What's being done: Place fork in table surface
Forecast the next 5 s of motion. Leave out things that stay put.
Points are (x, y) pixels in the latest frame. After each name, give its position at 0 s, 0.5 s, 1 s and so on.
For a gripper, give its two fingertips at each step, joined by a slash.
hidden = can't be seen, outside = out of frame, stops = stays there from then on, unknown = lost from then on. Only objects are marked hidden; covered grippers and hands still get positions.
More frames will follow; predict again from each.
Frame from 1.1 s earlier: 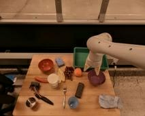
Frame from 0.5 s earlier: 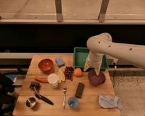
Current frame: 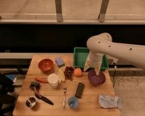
silver metal fork: (65, 97) (65, 97) (65, 97) (65, 97) (65, 97) (65, 97) (65, 97) (65, 97) (65, 97) (64, 97) (65, 94)
robot's right gripper: (86, 70)/(100, 74) (86, 70)/(100, 74) (85, 70)/(99, 74) (70, 74)/(84, 75) (61, 83)/(75, 81) (61, 83)/(75, 81) (57, 88)/(70, 86) (56, 92)/(69, 90) (59, 96)/(72, 95) (64, 97)/(69, 97) (66, 97)/(67, 97)

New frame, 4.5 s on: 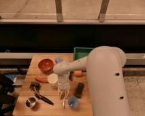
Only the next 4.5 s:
silver metal fork: (64, 97) (65, 94) (66, 90) (68, 78) (70, 74) (69, 79) (67, 84) (66, 88) (66, 90) (65, 91)
robot's right gripper: (64, 97)/(69, 97) (66, 97)/(67, 97) (66, 90)/(67, 90) (69, 79)/(70, 79) (71, 75)/(72, 75) (71, 77)/(72, 77) (69, 83)/(70, 83) (67, 88)/(68, 88) (63, 90)/(71, 90) (61, 91)/(73, 91)

